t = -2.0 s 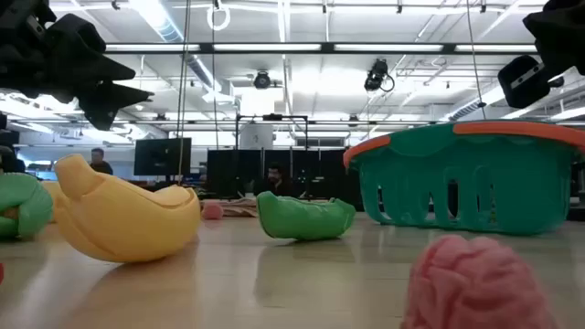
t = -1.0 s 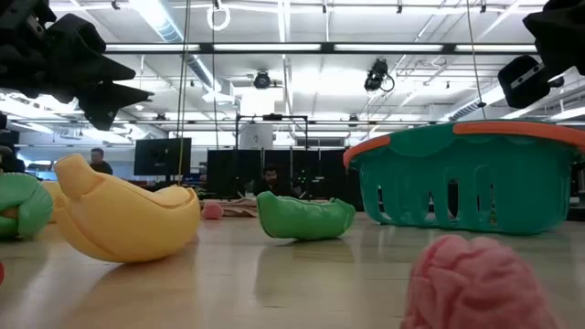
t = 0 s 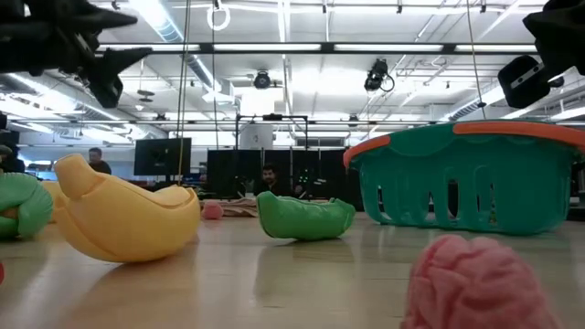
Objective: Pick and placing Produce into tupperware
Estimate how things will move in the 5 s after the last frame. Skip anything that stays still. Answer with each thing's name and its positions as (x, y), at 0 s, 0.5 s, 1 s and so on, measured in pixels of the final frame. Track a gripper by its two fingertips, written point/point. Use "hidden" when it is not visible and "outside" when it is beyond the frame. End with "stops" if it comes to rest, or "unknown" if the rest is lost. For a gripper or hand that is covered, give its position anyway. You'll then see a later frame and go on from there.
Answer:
robot's left gripper: (153, 49)/(139, 20) outside outside (163, 16)/outside (214, 97)/(220, 88) (216, 166)/(225, 162) (214, 164)/(221, 161) (214, 163)/(220, 159) (214, 174)/(216, 169) (204, 216)/(203, 216) (204, 213)/(204, 213)
robot's right gripper: (532, 19)/(532, 19) (532, 19)/(532, 19) (515, 30)/(515, 30) (513, 29)/(513, 29) (485, 38)/(485, 38) (479, 35)/(479, 35) (480, 12)/(480, 12) outside outside (383, 8)/(386, 16) (382, 9)/(386, 20)

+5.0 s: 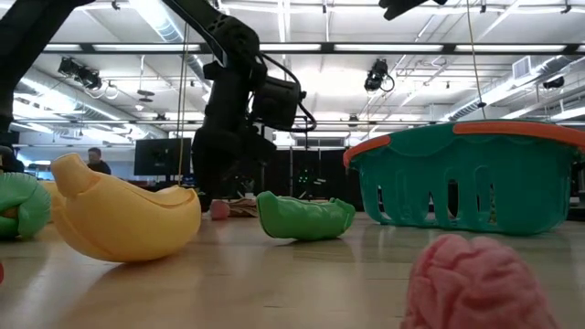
pink toy brain: (219, 210) (224, 211) (226, 211) (251, 180) (327, 100) (399, 81) (423, 132) (421, 140) (408, 221) stops
green toy pea pod: (304, 218) (304, 218) (304, 218) (304, 218) (304, 218) (304, 218) (296, 217) (276, 215) (260, 216) stops
teal basket with orange handles: (464, 176) (464, 176) (464, 176) (464, 176) (464, 176) (464, 176) (448, 174) (406, 169) (398, 168) stops
robot's left gripper: (204, 213)/(204, 213) (221, 217)/(222, 216) (228, 217)/(230, 216) (229, 213)/(230, 213) (351, 57)/(353, 53) (418, 76)/(422, 71) (431, 178)/(437, 174) (448, 130)/(472, 107) (403, 74)/(417, 54) (343, 25)/(351, 1) outside
robot's right gripper: (382, 9)/(386, 20) (380, 13)/(384, 23) (380, 14)/(384, 24) (380, 14)/(384, 24) (380, 14)/(384, 24) outside/(403, 4) outside outside outside outside outside

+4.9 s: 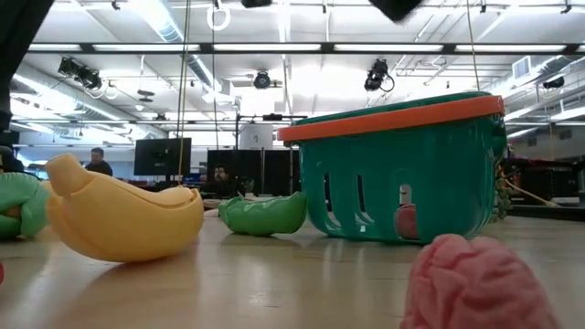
pink toy brain: (479, 291) (479, 291) (479, 291) (526, 292) (556, 291) (545, 288) (542, 284) (541, 276) hidden hidden hidden
robot's left gripper: outside outside outside outside outside outside outside outside outside outside (247, 39)/(251, 20)
robot's right gripper: outside outside outside/(357, 69) outside/(352, 130) outside/(310, 211) outside/(437, 292) outside/(483, 315) outside/(399, 16) outside (373, 102)/(374, 104) (388, 121)/(389, 126)

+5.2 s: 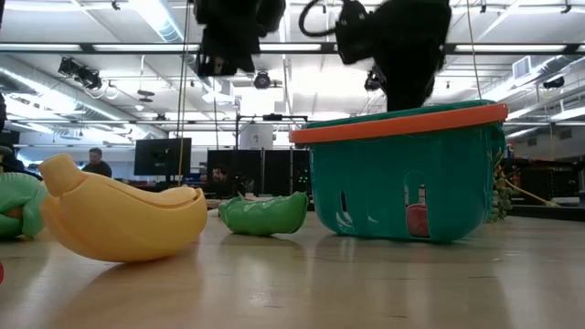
pink toy brain: (420, 221) (420, 221) (420, 221) (420, 221) (420, 221) (420, 221) (420, 221) (420, 221) (428, 221) (448, 222) (452, 222)
green toy pea pod: (263, 216) (263, 216) (263, 216) (263, 216) (263, 216) (259, 216) (240, 216) (230, 216) (238, 180) (262, 92) (346, 44)
teal basket with orange handles: (404, 171) (404, 171) (404, 171) (404, 171) (404, 171) (404, 171) (404, 171) (404, 171) (409, 171) (422, 171) (425, 171)
robot's left gripper: (253, 74)/(259, 58) (249, 79)/(246, 64) (262, 123)/(246, 110) (258, 176)/(229, 167) (282, 191)/(257, 193) (272, 199)/(240, 201) (277, 217)/(250, 226) (246, 224)/(218, 233) (235, 226)/(222, 231) (257, 127)/(252, 119) (374, 24)/(378, 9)
robot's right gripper: (394, 138)/(395, 142) (395, 114)/(396, 122) (386, 54)/(392, 67) (385, 43)/(391, 57) (385, 43)/(390, 57) (385, 43)/(390, 57) (385, 45)/(391, 58) (385, 45)/(391, 58) (385, 45)/(390, 58) (384, 47)/(389, 58) (379, 51)/(386, 60)

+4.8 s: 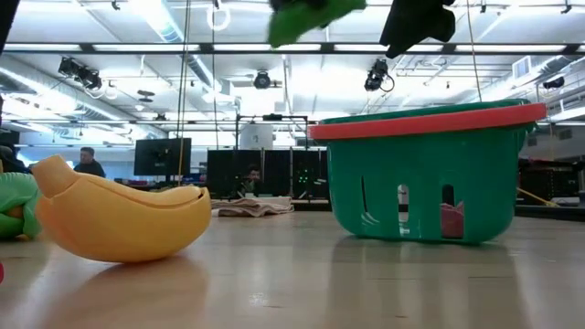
green toy pea pod: (316, 15) (391, 88) (395, 151) (404, 214) stops
robot's left gripper: (328, 25)/(327, 8) (400, 96)/(408, 88) (429, 155)/(440, 148) (432, 129)/(456, 109) outside (193, 39)/(193, 14) (124, 152)/(115, 156) (160, 164)/(142, 169) (164, 165)/(138, 169) (177, 168)/(149, 171) (169, 189)/(139, 195)
robot's right gripper: (383, 47)/(388, 58) (382, 57)/(390, 62) (408, 67)/(414, 61) (428, 92)/(433, 89) (415, 88)/(419, 88) (403, 82)/(407, 84) (403, 82)/(407, 84) (403, 82)/(407, 84) (401, 81)/(409, 84) (399, 81)/(410, 85) (405, 71)/(414, 76)

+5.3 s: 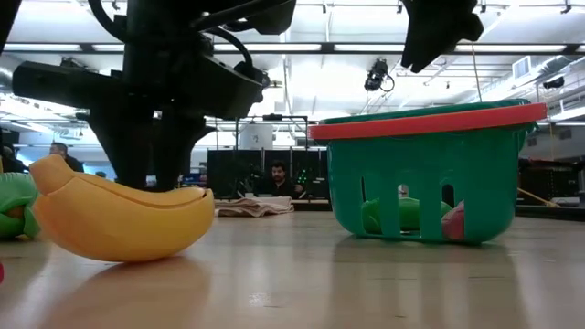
red toy cherry: hidden hidden hidden hidden hidden hidden hidden hidden (293, 64) (355, 108) (418, 152)
robot's left gripper: (165, 195)/(136, 203) (134, 177)/(111, 187) (152, 184)/(134, 193) (146, 183)/(130, 192) (140, 193)/(126, 204) (150, 195)/(136, 206) (154, 202)/(153, 203) (155, 186)/(155, 186) (260, 76)/(260, 76) (370, 83)/(370, 83) (416, 150)/(416, 150)
robot's right gripper: (404, 68)/(413, 73) (404, 68)/(412, 73) (402, 68)/(410, 72) (402, 68)/(410, 72) (402, 68)/(410, 72) (401, 68)/(409, 71) (401, 68)/(409, 71) (401, 68)/(409, 71) (408, 65)/(416, 63) (440, 62)/(451, 60) (442, 60)/(453, 59)

